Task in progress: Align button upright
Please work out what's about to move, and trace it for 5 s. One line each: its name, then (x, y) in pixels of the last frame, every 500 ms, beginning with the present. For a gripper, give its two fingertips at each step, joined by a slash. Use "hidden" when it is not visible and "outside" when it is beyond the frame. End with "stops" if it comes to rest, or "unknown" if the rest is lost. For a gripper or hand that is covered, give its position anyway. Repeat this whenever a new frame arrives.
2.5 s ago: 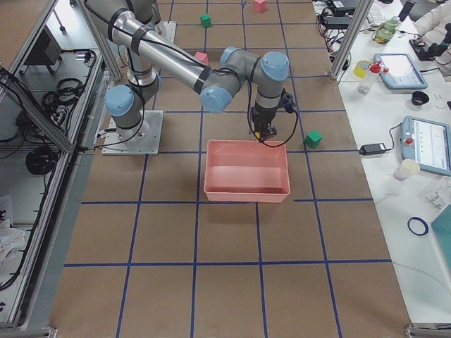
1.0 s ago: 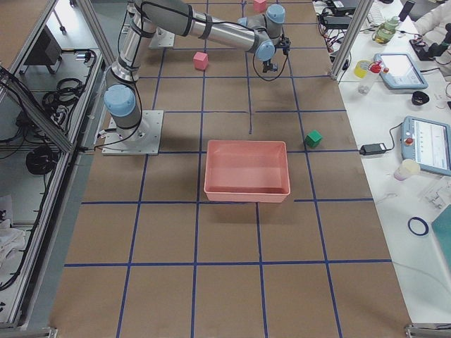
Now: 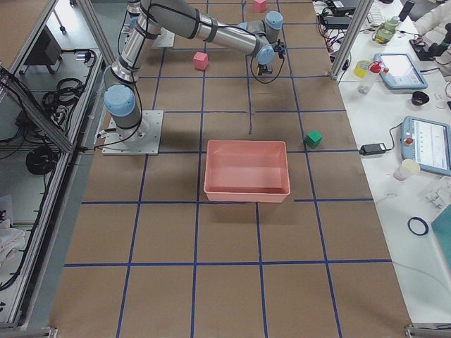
robot's left gripper: outside outside outside/(242, 6) (241, 10)/(241, 19) (237, 22)/(237, 31) (238, 36)/(238, 45) (245, 47)/(245, 56) (254, 59)/(254, 67) (258, 65)/(259, 74) (258, 68)/(259, 76) (259, 69)/(260, 74)
robot's right gripper: (259, 69)/(259, 75) (258, 69)/(258, 75) (258, 63)/(260, 74) (255, 58)/(258, 71) (256, 66)/(259, 80) (248, 55)/(250, 70) (240, 48)/(242, 63) (238, 47)/(239, 61) stops

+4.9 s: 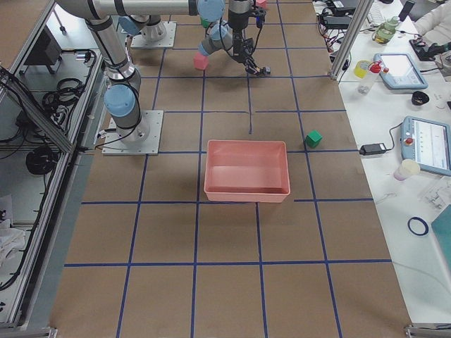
yellow-capped black push button: (264, 71) (264, 64) (264, 57) (257, 56) (246, 58) (246, 63) (247, 67) (249, 71) stops
robot's left gripper: (259, 70)/(259, 74) (261, 64)/(261, 69) (262, 54)/(263, 59) (252, 53)/(254, 56) (241, 56)/(246, 59) (246, 61)/(252, 63) (246, 66)/(251, 68) (244, 66)/(252, 69) (248, 47)/(259, 51) (248, 17)/(252, 23) outside/(242, 4)

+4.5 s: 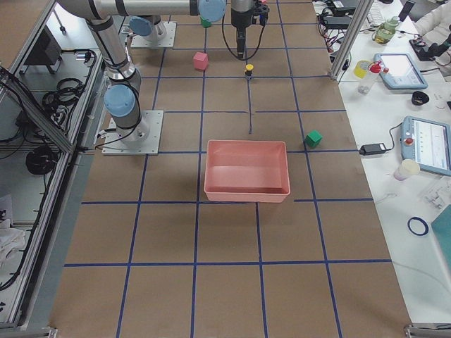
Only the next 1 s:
robot's left gripper: (248, 17)/(252, 23) outside/(242, 4) outside

